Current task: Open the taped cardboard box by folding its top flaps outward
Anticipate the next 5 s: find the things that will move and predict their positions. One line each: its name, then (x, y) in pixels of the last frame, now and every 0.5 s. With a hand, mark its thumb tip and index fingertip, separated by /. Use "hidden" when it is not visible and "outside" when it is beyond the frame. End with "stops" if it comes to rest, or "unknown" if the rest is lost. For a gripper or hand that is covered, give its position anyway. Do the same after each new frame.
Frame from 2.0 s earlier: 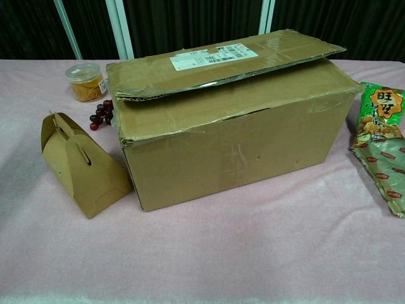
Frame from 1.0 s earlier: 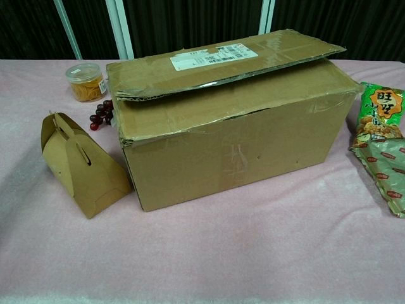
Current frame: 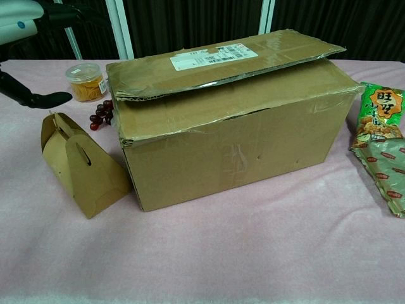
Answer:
large cardboard box: (229, 119) (229, 119) (228, 114) (226, 108) (228, 114) (229, 119) (229, 119) (229, 119) (229, 119) (231, 120) (232, 117)
left robot hand: (71, 96)/(110, 24) (111, 104)/(150, 32) (131, 71)/(160, 14) outside outside outside outside outside outside outside outside
right robot hand: outside outside outside outside outside outside outside outside (244, 48)/(216, 33) (233, 54)/(208, 45) (224, 48)/(203, 38)

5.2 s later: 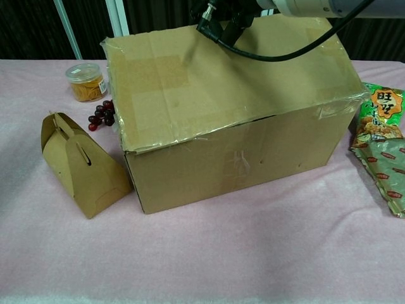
large cardboard box: (232, 115) (230, 106) (230, 102) (235, 101) (239, 105) (241, 105) (243, 106) (247, 131) (247, 147) stops
right robot hand: (223, 42)/(202, 30) (229, 14)/(217, 4) (248, 1)/(235, 0) outside (310, 15)/(304, 0) (347, 15)/(340, 0) (391, 8)/(383, 0) outside outside outside outside

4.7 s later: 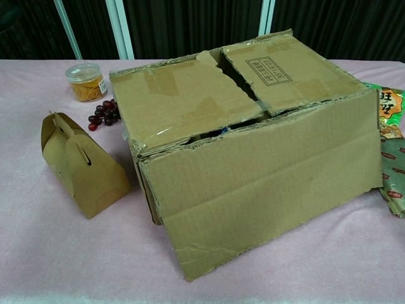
large cardboard box: (247, 147) (247, 147) (247, 147) (247, 147) (245, 148) (242, 147) (239, 142) (237, 143) (228, 147) (223, 149) (223, 149)
left robot hand: outside (173, 34)/(216, 37) (218, 63)/(232, 79) (231, 69)/(238, 87) (235, 64)/(239, 79) (233, 42)/(235, 56) outside outside outside outside outside

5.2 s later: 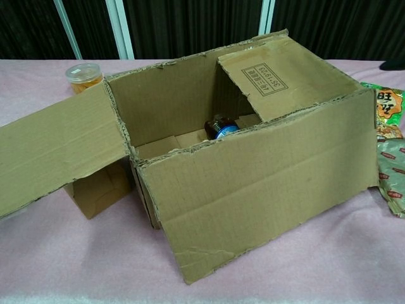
large cardboard box: (223, 149) (223, 149) (223, 149) (223, 149) (223, 150) (224, 150) (226, 149) (228, 145) (229, 142) stops
right robot hand: (380, 67)/(404, 19) (265, 80)/(244, 16) (226, 95)/(205, 66) (213, 119)/(192, 105) (227, 116)/(212, 113) (245, 119)/(231, 113) (250, 110)/(237, 103) (262, 83)/(247, 77) (285, 52)/(268, 47) (322, 27)/(308, 23) (367, 6)/(358, 3)

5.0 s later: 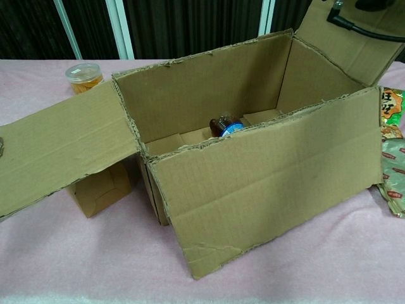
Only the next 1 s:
right robot hand: (367, 6)/(358, 3) (387, 30)/(373, 27) outside

